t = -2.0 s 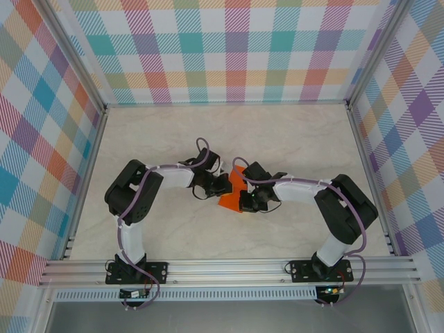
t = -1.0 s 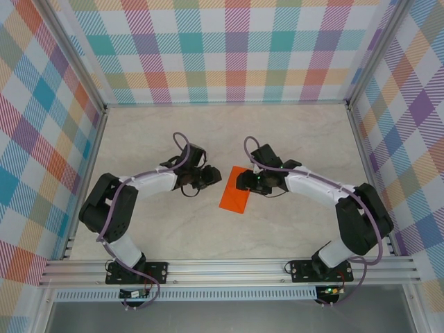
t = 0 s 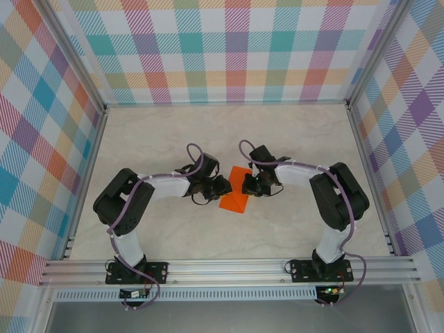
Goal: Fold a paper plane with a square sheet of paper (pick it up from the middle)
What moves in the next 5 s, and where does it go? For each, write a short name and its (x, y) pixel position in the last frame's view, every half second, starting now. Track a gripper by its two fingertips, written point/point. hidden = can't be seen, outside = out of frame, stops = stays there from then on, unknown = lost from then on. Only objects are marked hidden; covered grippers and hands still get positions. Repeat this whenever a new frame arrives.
orange folded paper: (236, 189) (236, 189) (236, 189) (233, 182) (224, 167) (206, 153) (206, 157) (220, 172) (219, 174) stops
robot's left gripper: (228, 193)/(231, 192) (230, 193)/(234, 191) (232, 193)/(234, 191) (234, 189)/(234, 189) (227, 173)/(227, 173) (205, 148)/(205, 148) (210, 163)/(210, 163) (224, 177)/(228, 180) (223, 163)/(243, 165) (165, 175)/(186, 165) (160, 178)/(181, 165)
robot's right gripper: (244, 193)/(247, 193) (246, 193)/(247, 193) (246, 192)/(247, 193) (253, 184)/(267, 187) (263, 182)/(281, 188) (273, 179)/(296, 188) (291, 178)/(314, 191) (295, 179)/(318, 192) (280, 171)/(297, 181) (218, 168)/(230, 172) (201, 174)/(213, 177)

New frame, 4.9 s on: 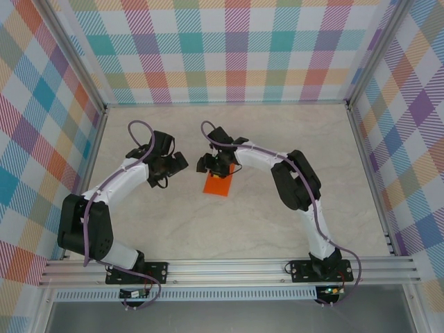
orange folded paper: (219, 174) (229, 183) (239, 193) stops
robot's left gripper: (159, 178)/(180, 165) (169, 175)/(188, 163) (215, 179)/(220, 176) (233, 193)/(235, 192) (233, 198)/(234, 198) stops
robot's right gripper: (200, 171)/(211, 175) (213, 191)/(224, 191) (234, 187)/(250, 192) (248, 196)/(263, 205) (247, 201)/(260, 209) (248, 203)/(257, 208) (246, 204)/(256, 209) (237, 203)/(246, 208) (237, 192)/(246, 197) (239, 196)/(246, 200) (248, 202)/(249, 203)

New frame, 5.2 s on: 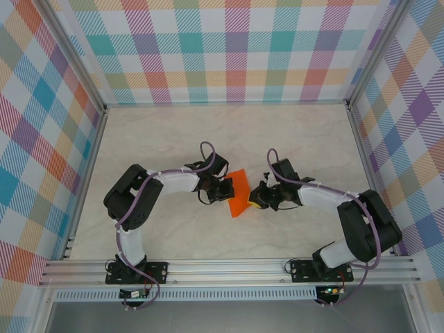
robot's left gripper: (232, 197)/(232, 197) (229, 188)/(229, 188) stops
robot's right gripper: (248, 202)/(249, 202) (251, 204)/(252, 204) (249, 204)/(252, 207) (251, 207)/(251, 207) (241, 199)/(241, 200) (236, 198)/(237, 198) stops

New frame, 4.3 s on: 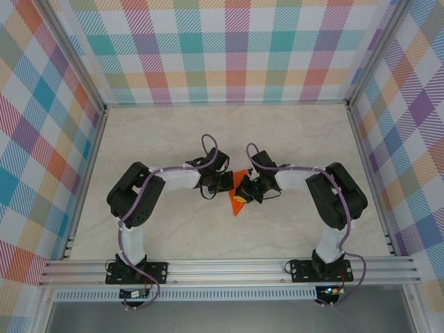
robot's left gripper: (231, 187)/(231, 187) (231, 187)/(231, 187) (230, 187)/(230, 187) (228, 187)/(228, 187) (229, 187)/(229, 187) (229, 187)/(229, 187) (228, 186)/(228, 186) (221, 184)/(221, 184) (230, 191)/(230, 191) (232, 196)/(232, 196) (231, 197)/(231, 197)

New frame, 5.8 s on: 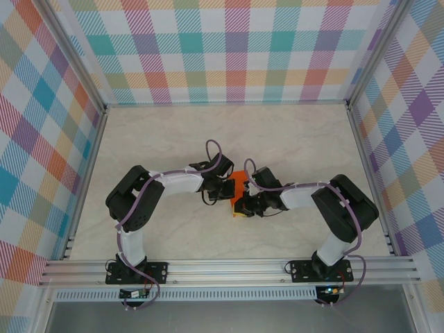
robot's left gripper: (231, 197)/(231, 197) (231, 197)/(231, 197) (231, 197)/(231, 197) (231, 197)/(231, 197) (232, 196)/(232, 196) (229, 203)/(229, 203) (234, 208)/(234, 208) (234, 211)/(234, 211) stops
robot's right gripper: (233, 212)/(233, 212) (234, 213)/(234, 213) (233, 215)/(233, 215) (238, 203)/(238, 203) (240, 204)/(240, 204) (240, 206)/(240, 206) (239, 205)/(239, 205) (239, 205)/(239, 205) (248, 193)/(248, 193) (252, 180)/(252, 180) (239, 201)/(239, 201)

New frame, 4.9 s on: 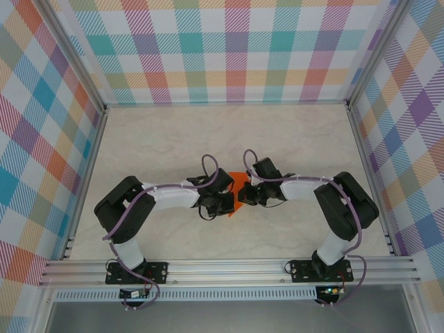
orange folded paper: (239, 190) (239, 190) (239, 190) (239, 190) (239, 190) (239, 189) (239, 188) (249, 179) (251, 180) (250, 185) (250, 190)
robot's left gripper: (231, 212)/(231, 212) (230, 212)/(230, 212) (236, 198)/(236, 198) (229, 198)/(229, 198) (229, 198)/(229, 198) (229, 197)/(229, 197) (220, 189)/(229, 188) (211, 179)/(231, 178) (207, 177)/(228, 178) (213, 183)/(232, 187) (224, 188)/(240, 201)
robot's right gripper: (238, 200)/(238, 200) (253, 192)/(253, 192) (255, 186)/(263, 193) (251, 193)/(259, 201) (247, 190)/(252, 195) (244, 191)/(247, 195) (245, 190)/(245, 190) (257, 182)/(257, 182) (250, 175)/(250, 175) (249, 187)/(249, 187) (252, 192)/(252, 192)

